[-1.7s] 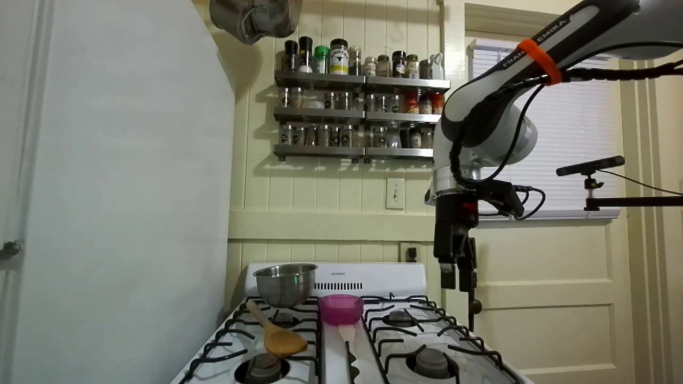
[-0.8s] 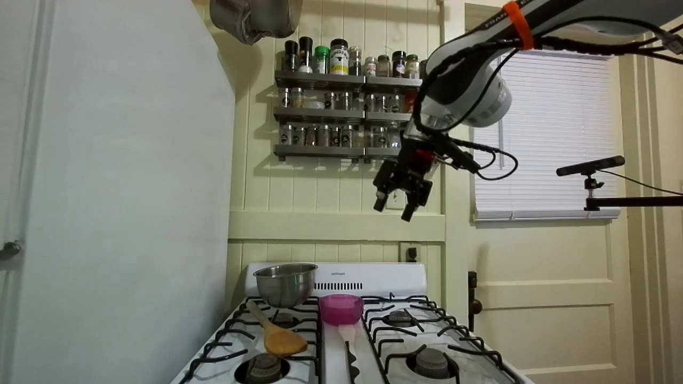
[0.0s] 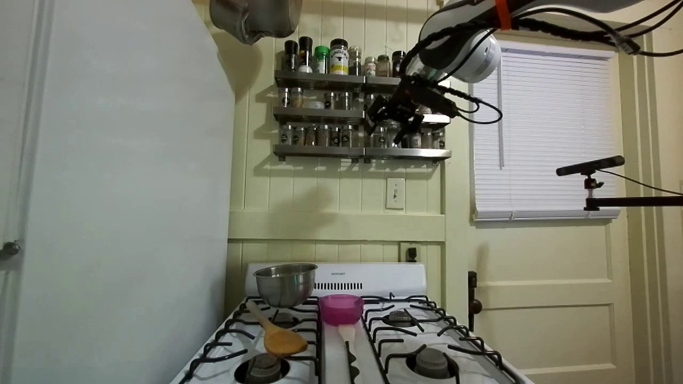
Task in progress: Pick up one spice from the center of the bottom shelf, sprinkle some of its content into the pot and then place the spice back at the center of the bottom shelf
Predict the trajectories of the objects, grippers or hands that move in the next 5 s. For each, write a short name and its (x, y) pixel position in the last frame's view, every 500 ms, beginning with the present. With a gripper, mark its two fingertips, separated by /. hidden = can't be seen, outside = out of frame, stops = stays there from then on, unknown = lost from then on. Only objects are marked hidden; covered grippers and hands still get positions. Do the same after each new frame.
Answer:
gripper: (395, 141)/(370, 133) (391, 135)/(366, 128) (381, 120)/(356, 113) (370, 122)/(347, 115) (367, 126)/(345, 125) (368, 126)/(346, 124) (364, 127)/(343, 125) (357, 131)/(335, 130) (352, 132)/(335, 132) (348, 134)/(336, 133) (350, 125)/(339, 125)

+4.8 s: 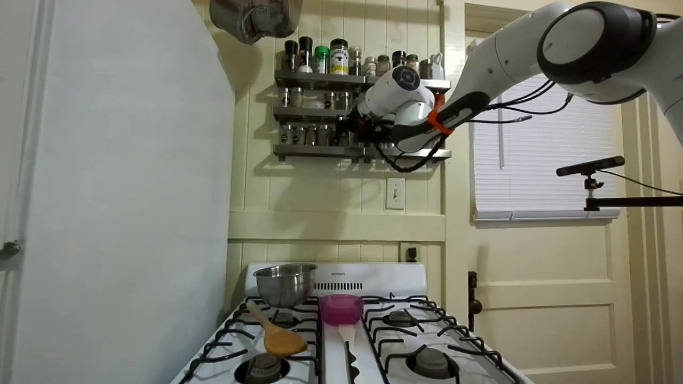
small glass spice jar: (346, 137) (346, 137) (346, 136) (348, 131) (355, 131) (362, 139) (361, 146) (361, 153) (346, 166) (324, 181) (315, 188)
gripper: (349, 129)/(338, 129) (349, 125)/(338, 126) (348, 124)/(338, 128) (349, 118)/(340, 125) (352, 110)/(344, 116) (371, 139)/(365, 145) (356, 144)/(353, 153) (353, 148)/(351, 158) (351, 166)/(353, 178) (309, 186)/(316, 201) (297, 181)/(306, 195)

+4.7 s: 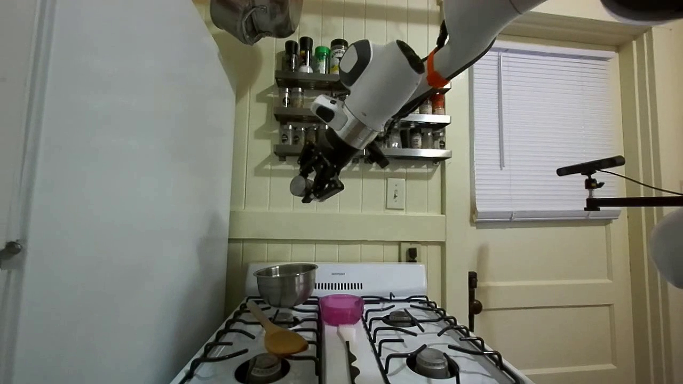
gripper: (297, 186)/(305, 201) (307, 181)/(316, 194) (306, 189)/(317, 200) (308, 195)/(320, 205) (308, 202)/(321, 210) (306, 197)/(320, 205) (306, 197)/(320, 205) (306, 197)/(320, 205) (309, 196)/(322, 203) (300, 203)/(315, 207) (291, 194)/(305, 198)

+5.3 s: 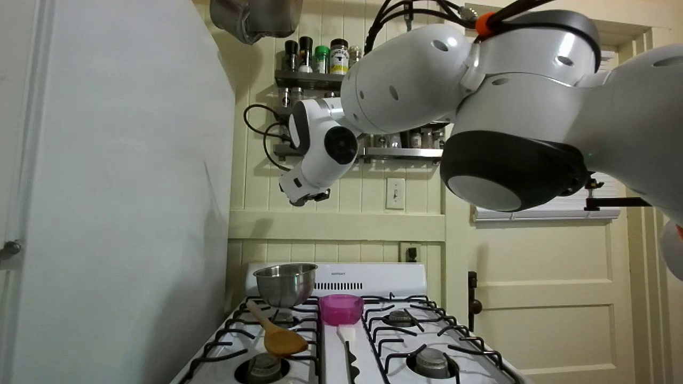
small glass spice jar: (303, 196) (304, 188) (305, 176) (303, 178) (297, 169) (305, 166) (317, 165) (328, 163) (336, 149) (341, 139) (354, 127)
gripper: (290, 195)/(304, 199) (292, 186)/(305, 194) (296, 169)/(306, 181) (293, 174)/(300, 188) (286, 167)/(290, 182) (288, 159)/(290, 174) (289, 161)/(290, 176) (320, 157)/(318, 167) (331, 140)/(326, 146) (336, 132)/(329, 135) (352, 121)/(343, 124)

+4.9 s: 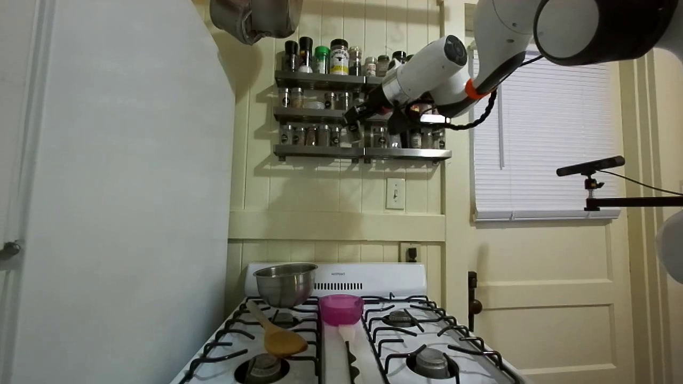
gripper: (351, 123)/(342, 126) (352, 121)/(343, 124) (359, 127)/(348, 129) (361, 126)/(349, 126) (365, 122)/(352, 122) (365, 122)/(352, 122) (365, 122)/(352, 122) (365, 122)/(352, 122) (366, 124)/(353, 125) (367, 130)/(355, 130) (363, 123)/(350, 123)

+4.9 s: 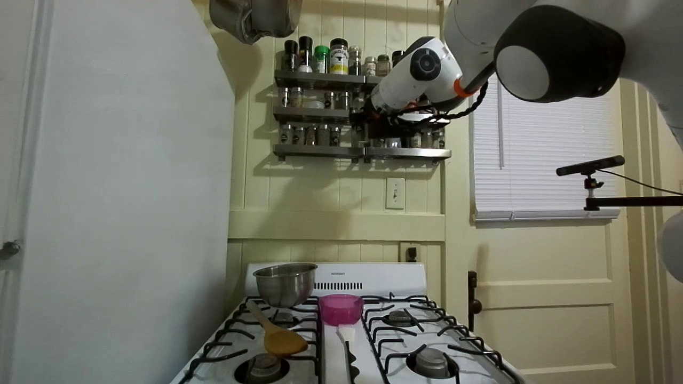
small glass spice jar: (359, 127) (352, 124) (351, 126) (353, 129) (353, 130) (352, 129) (351, 129) (349, 129) (347, 131) stops

